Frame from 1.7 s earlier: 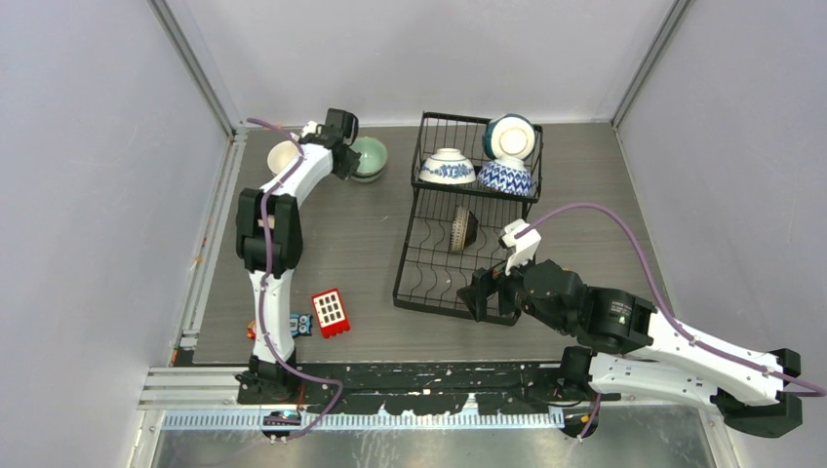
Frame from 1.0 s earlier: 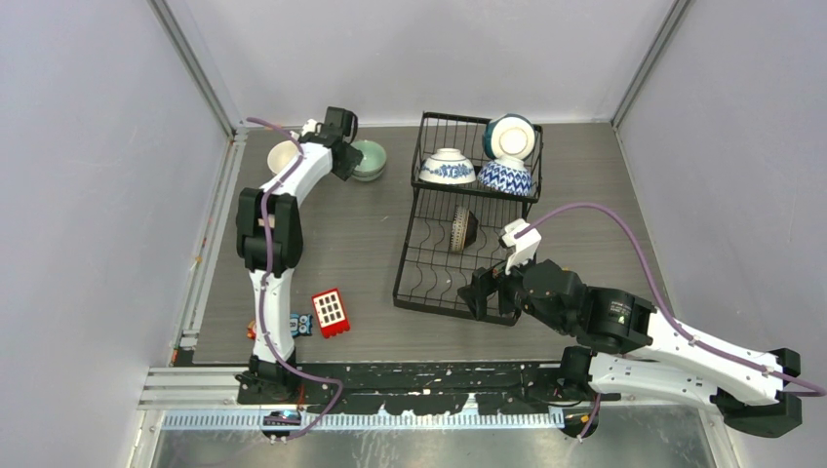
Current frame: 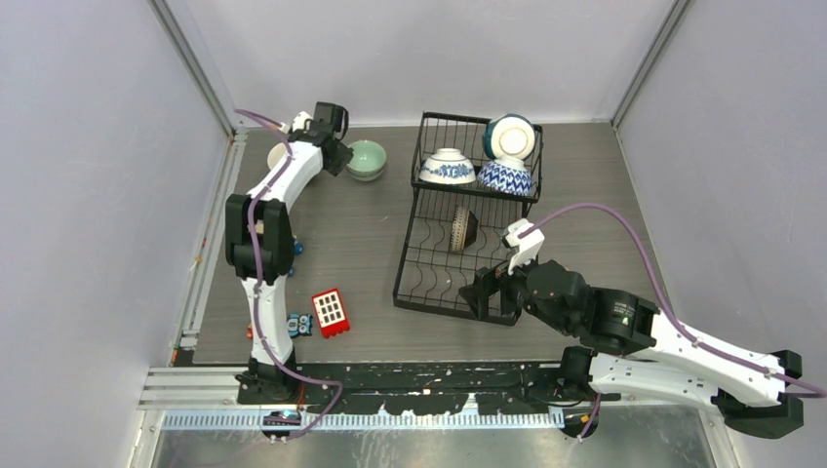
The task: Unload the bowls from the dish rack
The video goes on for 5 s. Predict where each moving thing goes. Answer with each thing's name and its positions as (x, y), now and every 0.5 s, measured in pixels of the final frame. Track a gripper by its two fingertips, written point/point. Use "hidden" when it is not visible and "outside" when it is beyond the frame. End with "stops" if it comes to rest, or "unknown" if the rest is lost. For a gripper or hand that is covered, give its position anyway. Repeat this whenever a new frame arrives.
robot's left gripper: (341, 168)/(345, 162) (342, 168)/(344, 167) (343, 168)/(345, 167) (333, 179)/(346, 164) (356, 230)/(386, 220) (423, 237)/(448, 241) (445, 225)/(467, 231) (448, 226)/(466, 230) (451, 227)/(465, 229) (456, 231)/(468, 234) (463, 230)/(471, 232)
robot's right gripper: (461, 289)/(496, 269) (461, 289)/(496, 269) (462, 288)/(497, 269) (462, 282)/(498, 262) (477, 267)/(518, 257) (500, 271)/(537, 279) (494, 273)/(528, 280) stops

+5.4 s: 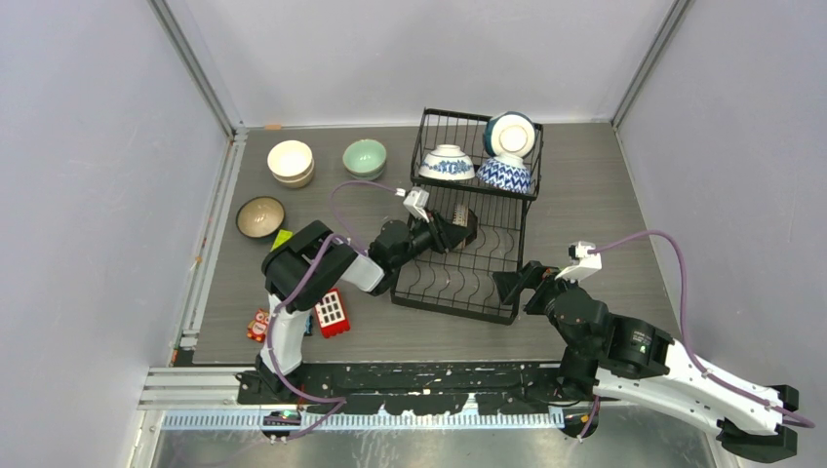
brown patterned bowl: (464, 226) (465, 226) (466, 226) (469, 229) (464, 235) (460, 244) (456, 251) (453, 257) (449, 262) (431, 274) (398, 277)
black wire dish rack: (468, 216) (468, 216) (468, 216) (467, 218) (465, 221) (462, 226) stops
white bowl with blue flowers: (447, 164) (447, 164) (447, 164) (446, 167) (443, 171) (438, 178) (434, 184) stops
blue zigzag bowl: (504, 175) (504, 175) (504, 175) (503, 177) (500, 181) (497, 186) stops
teal and white bowl: (509, 134) (509, 134) (509, 134) (508, 137) (505, 141) (500, 145) stops
robot's left gripper: (467, 227)/(471, 229) (469, 226)/(472, 227) (471, 226)/(473, 227) (473, 227)/(476, 228) (473, 234)/(474, 234) (468, 244)/(469, 245) (463, 251)/(465, 251) (459, 256)/(461, 257) (457, 259)/(458, 260) (437, 279)/(439, 281) (405, 296)/(407, 300)
robot's right gripper: (495, 274)/(528, 277) (494, 274)/(528, 277) (492, 273)/(527, 275) (492, 271)/(527, 274) (492, 270)/(527, 273) (493, 269)/(527, 272) (494, 270)/(528, 274) (500, 276)/(534, 287) (501, 278)/(534, 291) (483, 274)/(518, 279) (458, 272)/(490, 262)

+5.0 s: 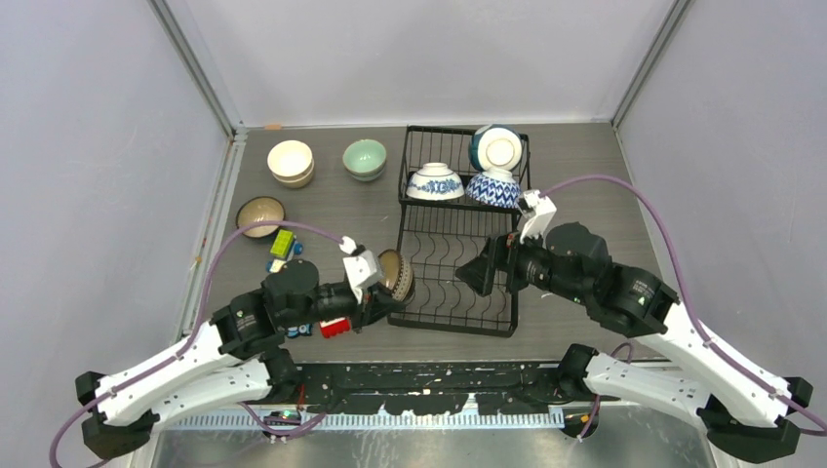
brown patterned bowl: (395, 277) (383, 295) (384, 302) (385, 309) (383, 311) (381, 312) (379, 309) (387, 306) (427, 299) (507, 222) (569, 191)
robot's left gripper: (404, 299)/(405, 303) (391, 326)/(391, 331) (384, 331)/(383, 335) (384, 341)/(383, 346) (380, 343)/(379, 347) (380, 344)/(379, 348) (377, 341)/(376, 346) (379, 303)/(379, 353) (374, 289)/(386, 339) (389, 292)/(413, 331) (348, 280)/(386, 292)
robot's right gripper: (456, 271)/(487, 261) (411, 284)/(442, 269) (399, 288)/(426, 270) (395, 294)/(415, 278) (392, 303)/(408, 289) (393, 309)/(401, 301) (391, 307)/(396, 302) (394, 305)/(398, 301) (442, 284)/(447, 280) (532, 212)/(539, 211) (630, 186)/(636, 190)

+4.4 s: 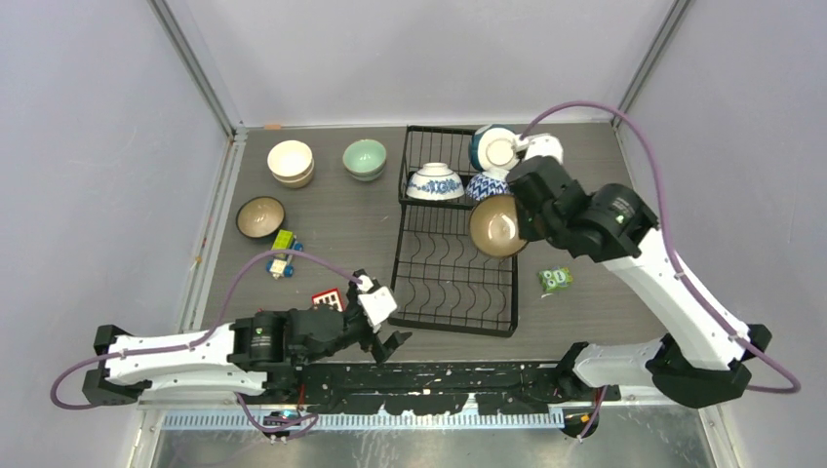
brown patterned bowl: (499, 226) (560, 195) (601, 176) (591, 179) stops
robot's left gripper: (388, 291)/(412, 332) (353, 281)/(390, 296) (341, 284)/(380, 291) (341, 286)/(381, 294) (339, 285)/(379, 293) (340, 287)/(380, 294) (341, 287)/(380, 294) (350, 276)/(390, 287) (346, 248)/(386, 249) (350, 237)/(390, 234) (353, 235)/(391, 228)
robot's right gripper: (523, 220)/(530, 219) (624, 186)/(630, 190) (621, 196)/(624, 200) (603, 194)/(606, 197) (603, 196)/(606, 199) (599, 198)/(602, 202) (593, 195)/(608, 213) (616, 159)/(638, 189) (569, 134)/(600, 161) (535, 184)/(562, 201) (504, 195)/(526, 202)

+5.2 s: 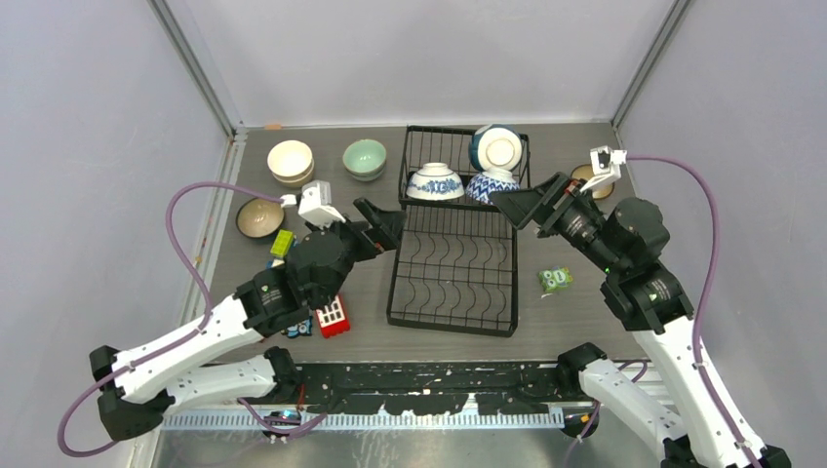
robot's left gripper: (368, 222)/(403, 211) (414, 217)/(432, 197) (426, 206)/(434, 187) (431, 202)/(438, 185) (434, 197)/(439, 182) (436, 192)/(439, 179) (436, 191)/(438, 181) (436, 185)/(437, 178) (435, 182)/(436, 178) (438, 176)/(438, 176) (440, 168)/(440, 167)
robot's right gripper: (493, 193)/(515, 196) (501, 199)/(523, 200) (503, 204)/(526, 205) (499, 209)/(524, 209) (500, 213)/(526, 212) (495, 216)/(523, 214) (496, 217)/(525, 215) (498, 218)/(526, 215) (499, 220)/(528, 217) (500, 223)/(529, 220) (504, 225)/(535, 220)

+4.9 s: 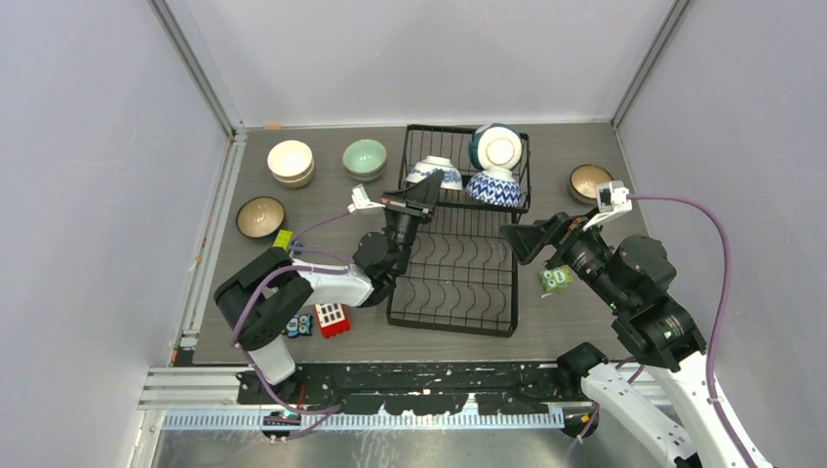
white bowl with blue flowers: (434, 175) (439, 166) (439, 164) (433, 157) (431, 152) (406, 158) (372, 172) (343, 227) (340, 252) (339, 265) (350, 269)
robot's left gripper: (439, 170)/(439, 170) (445, 163)/(445, 162) (446, 161)/(447, 161) (441, 156)/(441, 155) (438, 151)/(438, 151) (428, 142)/(428, 142) (387, 182)/(388, 182) (361, 249)/(362, 250) (349, 282)/(350, 283) (340, 293)/(340, 295) (344, 298)/(344, 300)
robot's right gripper: (502, 224)/(533, 220) (504, 227)/(535, 222) (505, 227)/(536, 222) (505, 227)/(537, 222) (505, 227)/(537, 222) (508, 222)/(539, 216) (495, 204)/(523, 198) (440, 194)/(468, 183) (393, 212)/(428, 199) (377, 234)/(414, 214) (379, 255)/(416, 232)

